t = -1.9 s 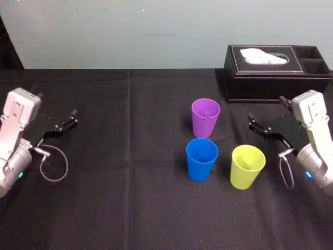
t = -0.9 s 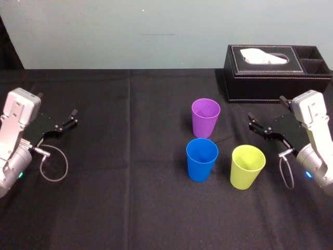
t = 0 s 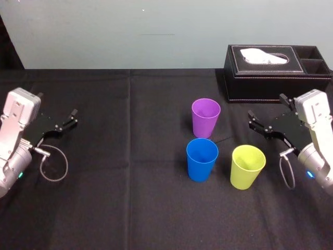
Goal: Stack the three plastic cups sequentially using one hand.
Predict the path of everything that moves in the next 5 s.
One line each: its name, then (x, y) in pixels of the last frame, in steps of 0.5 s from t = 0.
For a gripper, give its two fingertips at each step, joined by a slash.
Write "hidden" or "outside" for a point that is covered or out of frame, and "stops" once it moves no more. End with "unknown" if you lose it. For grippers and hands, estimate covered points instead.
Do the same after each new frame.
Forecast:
robot's right gripper: (250, 112)/(279, 98) (265, 118)/(295, 103) (283, 153)/(314, 136) (276, 191)/(303, 171) (256, 201)/(281, 181) (244, 193)/(269, 174) (238, 186)/(264, 169) (232, 178)/(258, 163) (231, 172)/(258, 157) (229, 169)/(256, 155) (232, 167)/(253, 156)

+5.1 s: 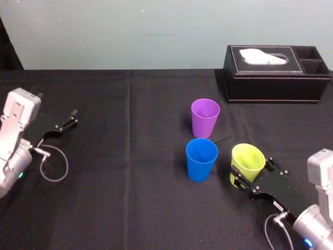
lime green plastic cup: (247, 165) (249, 131) (236, 96) (220, 86) (213, 88) (210, 92) (208, 97) (206, 106) (205, 115) stops
robot's right gripper: (233, 167)/(253, 156) (238, 137)/(259, 126) (221, 94)/(241, 84) (205, 84)/(224, 75) (200, 87)/(219, 79) (196, 91)/(215, 83) (196, 95)/(214, 87) (193, 97)/(218, 85) (206, 96)/(232, 83) (231, 132)/(256, 116) (231, 179)/(254, 159)

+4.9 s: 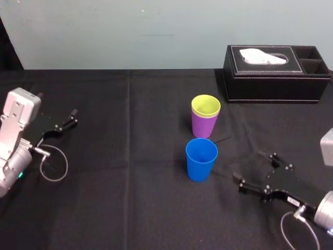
blue plastic cup: (201, 159) (201, 159) (201, 159) (201, 159) (201, 159) (201, 159) (201, 159) (201, 159) (201, 159) (202, 148) (210, 105)
robot's right gripper: (233, 174)/(256, 155) (218, 186)/(241, 165) (206, 182)/(230, 163) (193, 177)/(217, 159) (188, 172)/(212, 154) (187, 168)/(210, 150) (183, 167)/(207, 148) (179, 165)/(203, 146) (182, 162)/(201, 148) (186, 152)/(204, 139) (191, 101)/(210, 88)

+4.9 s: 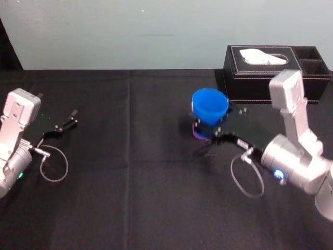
blue plastic cup: (209, 112) (214, 79) (213, 75) (212, 81) (211, 87) (209, 92) (207, 101) (206, 109) stops
robot's right gripper: (190, 115)/(209, 101) (196, 72)/(216, 62) (195, 74)/(214, 64) (194, 82)/(213, 73) (194, 88)/(212, 78) (193, 93)/(211, 84) (192, 95)/(210, 85) (190, 97)/(214, 84) (214, 86)/(240, 77) (241, 103)/(269, 97) (241, 128)/(270, 118)

